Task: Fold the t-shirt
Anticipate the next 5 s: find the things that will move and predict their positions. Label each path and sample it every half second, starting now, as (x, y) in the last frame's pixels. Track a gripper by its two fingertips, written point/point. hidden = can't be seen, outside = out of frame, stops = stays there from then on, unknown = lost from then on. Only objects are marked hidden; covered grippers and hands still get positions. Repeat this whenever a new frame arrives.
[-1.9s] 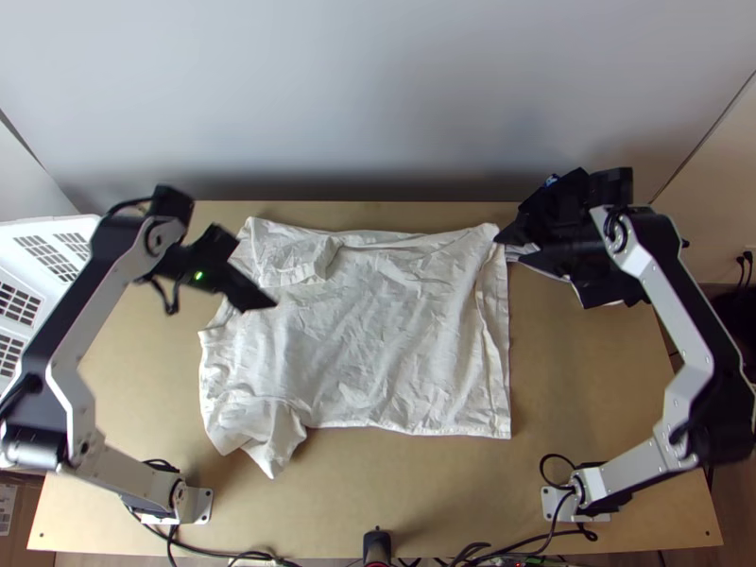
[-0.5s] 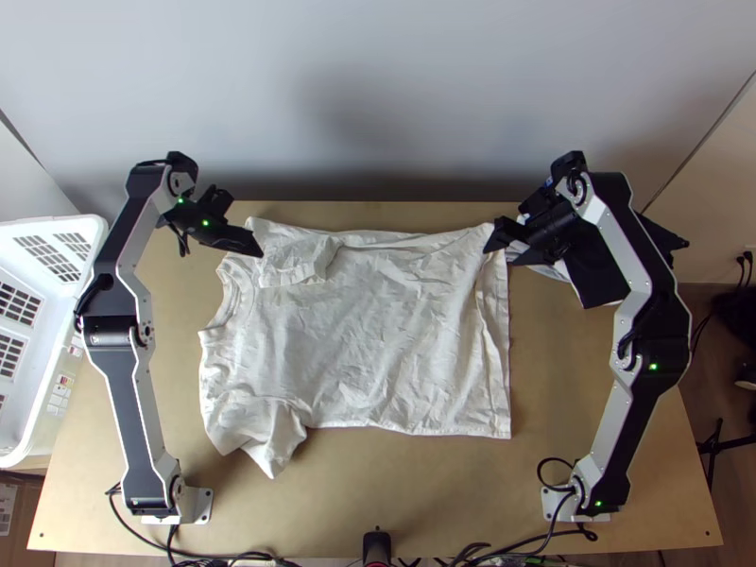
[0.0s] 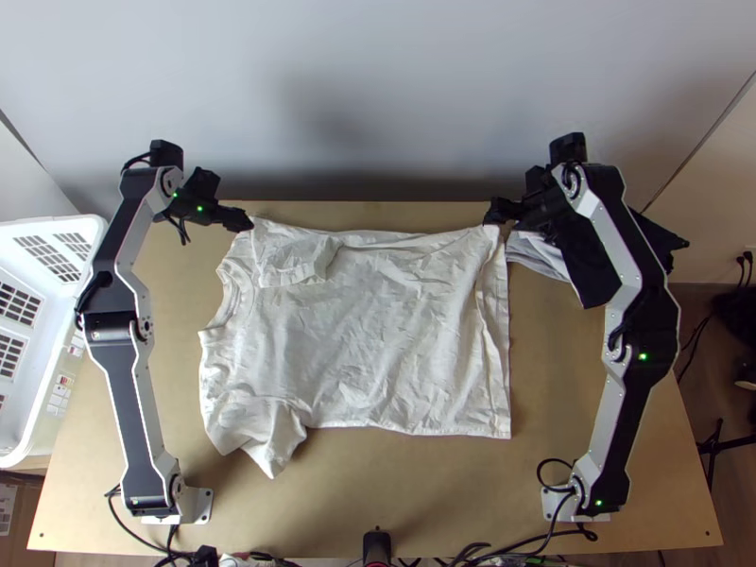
robot's left gripper: (227, 221)/(253, 228) (228, 226)/(254, 232) (237, 231)/(262, 237) (241, 233)/(262, 238) (252, 235)/(253, 236) (258, 228)/(258, 228) (258, 240)/(258, 240) (240, 257)/(241, 257) (226, 262)/(227, 263) (221, 265)/(222, 265) (218, 268)/(218, 269)
robot's right gripper: (478, 221)/(511, 227) (475, 213)/(506, 219) (474, 217)/(505, 224) (472, 225)/(500, 232) (484, 236)/(486, 236) (489, 227)/(490, 227) (494, 233)/(494, 233) (510, 246)/(510, 246) (522, 252)/(522, 253) (534, 263)/(534, 263) (539, 272)/(539, 272)

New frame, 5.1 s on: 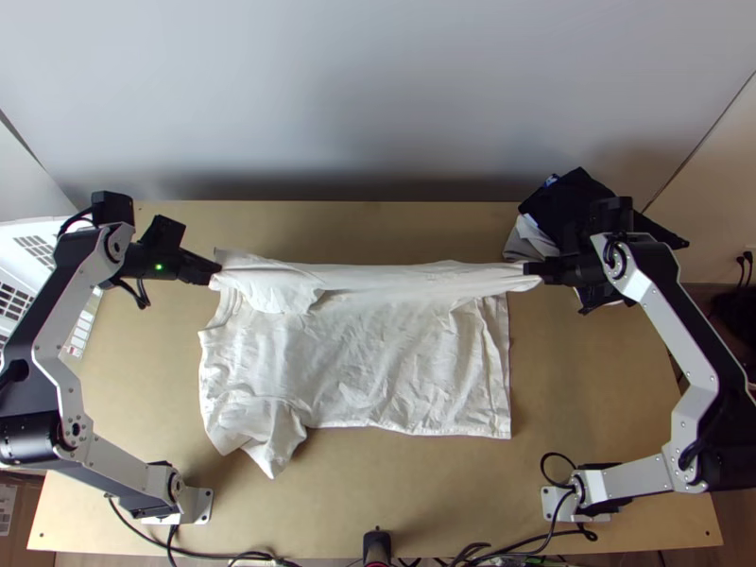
robot's left gripper: (218, 270)/(218, 271) (226, 300)/(226, 300) (229, 313)/(229, 314) (223, 330)/(237, 339) (211, 325)/(234, 343) (208, 366)/(228, 388) (221, 405)/(238, 438) (248, 428)/(251, 477) (270, 435)/(262, 484) (272, 437)/(263, 483) (273, 453)/(272, 455)
robot's right gripper: (540, 272)/(540, 272) (533, 302)/(533, 302) (520, 330)/(521, 330) (515, 335)/(520, 335) (507, 338)/(547, 338) (496, 385)/(535, 390) (482, 414)/(519, 414) (477, 421)/(514, 417) (479, 416)/(515, 414) stops

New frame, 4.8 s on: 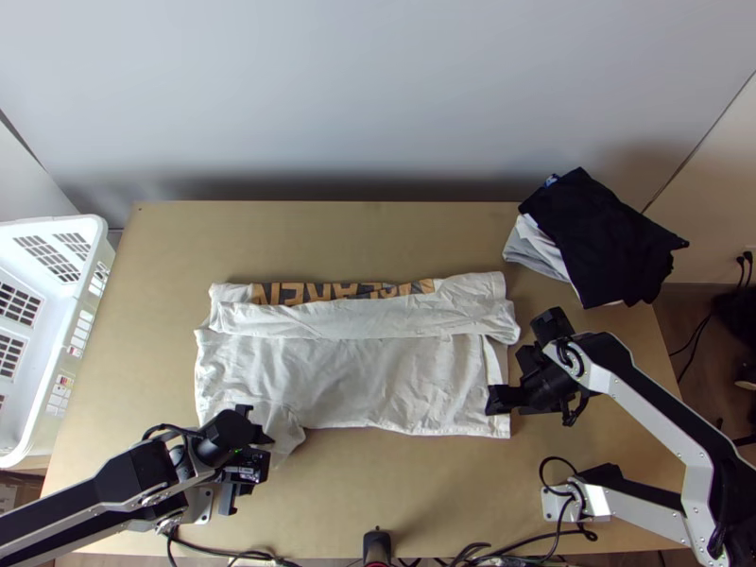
robot's left gripper: (272, 444)/(268, 467) (276, 461)/(276, 461) (276, 455)/(276, 455) (280, 435)/(280, 435) (278, 401)/(278, 401) (282, 375)/(282, 375) (288, 352)/(288, 353) (276, 329)/(283, 345) (238, 327)/(250, 361) (219, 335)/(238, 372) (214, 344)/(233, 383)

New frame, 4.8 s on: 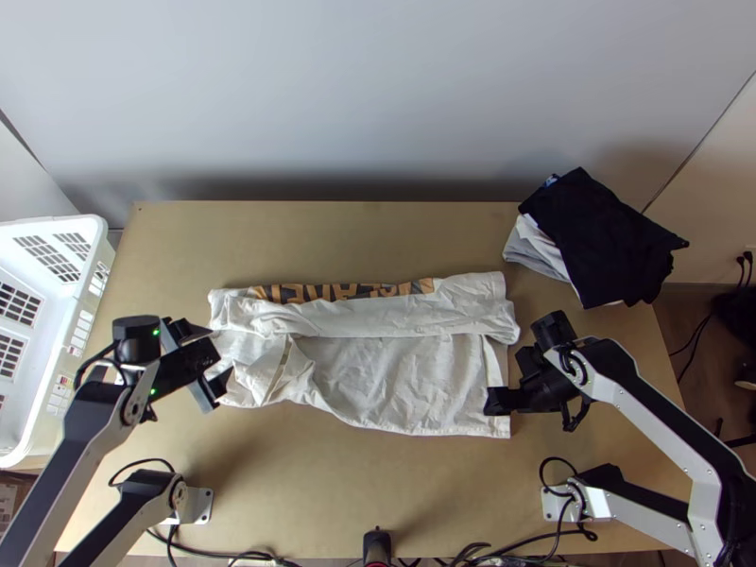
white printed t-shirt: (357, 350) (357, 350) (357, 350) (357, 349) (358, 348) (359, 347) (359, 346) (359, 344) (358, 340) (358, 336) (357, 333)
robot's left gripper: (212, 333)/(233, 371) (225, 361)/(239, 402) (242, 349)/(256, 388) (245, 333)/(264, 368) (241, 335)/(262, 361) (239, 332)/(260, 357) (239, 332)/(260, 357) (237, 331)/(259, 355) (235, 326)/(258, 349) (249, 334)/(249, 334) (240, 322)/(240, 322)
robot's right gripper: (480, 414)/(517, 411) (480, 413)/(516, 410) (481, 413)/(517, 411) (481, 413)/(518, 411) (482, 413)/(518, 411) (491, 417)/(524, 423) (491, 424)/(492, 423) (489, 384)/(489, 384) (502, 362)/(502, 362) (503, 351)/(503, 351) (504, 335)/(504, 335)

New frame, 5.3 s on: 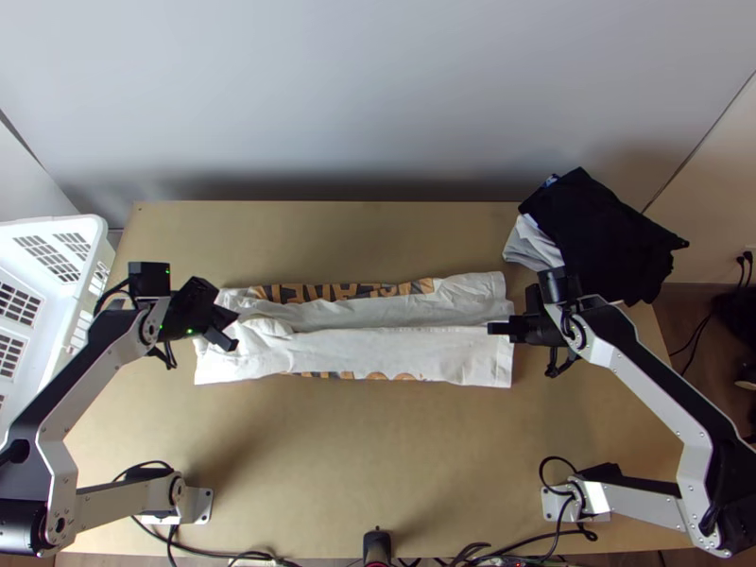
robot's left gripper: (238, 319)/(238, 319) (238, 316)/(238, 316) (241, 320)/(241, 320) (230, 314)/(249, 326) (215, 302)/(246, 319) (201, 301)/(235, 314) (195, 324)/(225, 328) (191, 335)/(217, 334) (198, 337)/(220, 335) (203, 336)/(220, 332) (187, 345)/(206, 341)
robot's right gripper: (506, 329)/(506, 329) (507, 315)/(507, 315) (502, 312)/(502, 312) (491, 305)/(520, 305) (453, 282)/(493, 278) (373, 304)/(406, 304) (327, 323)/(361, 329) (322, 330)/(354, 335) (319, 332)/(351, 336) (317, 335)/(350, 337) (316, 338)/(348, 339)

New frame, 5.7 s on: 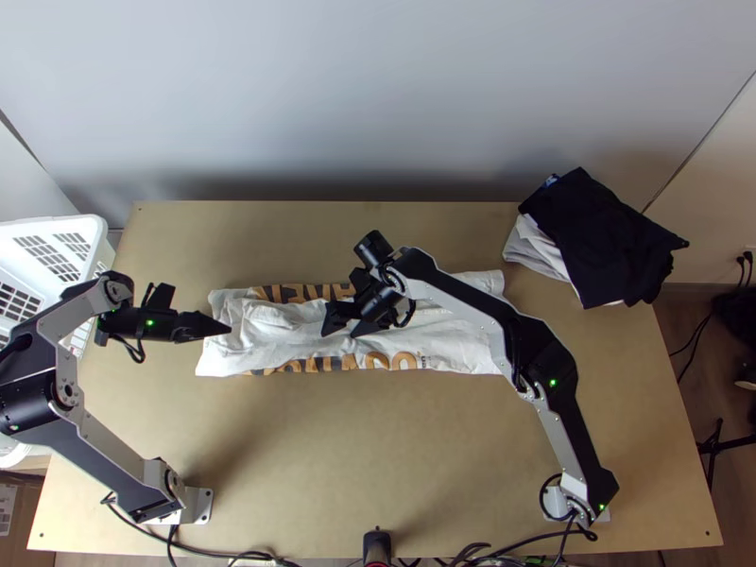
white printed t-shirt: (356, 327) (357, 327) (357, 326) (357, 325) (359, 322) (370, 318) (387, 316) (405, 314) (424, 311) (433, 315) (440, 321)
robot's left gripper: (219, 337)/(231, 332) (230, 331)/(241, 326) (234, 327)/(243, 325) (238, 325)/(240, 324) (243, 292)/(244, 292) (267, 266)/(269, 267) (315, 263)/(316, 263) (362, 268)/(364, 269) (416, 267)/(417, 268) (452, 283)/(453, 284) (475, 301)/(476, 302)
robot's right gripper: (317, 338)/(349, 339) (318, 337)/(350, 338) (319, 334)/(352, 335) (321, 334)/(354, 335) (327, 337)/(359, 337) (340, 332)/(372, 333) (384, 285)/(415, 291) (432, 281)/(462, 289) (466, 288)/(496, 298) (508, 290)/(540, 300) (525, 302)/(558, 311)

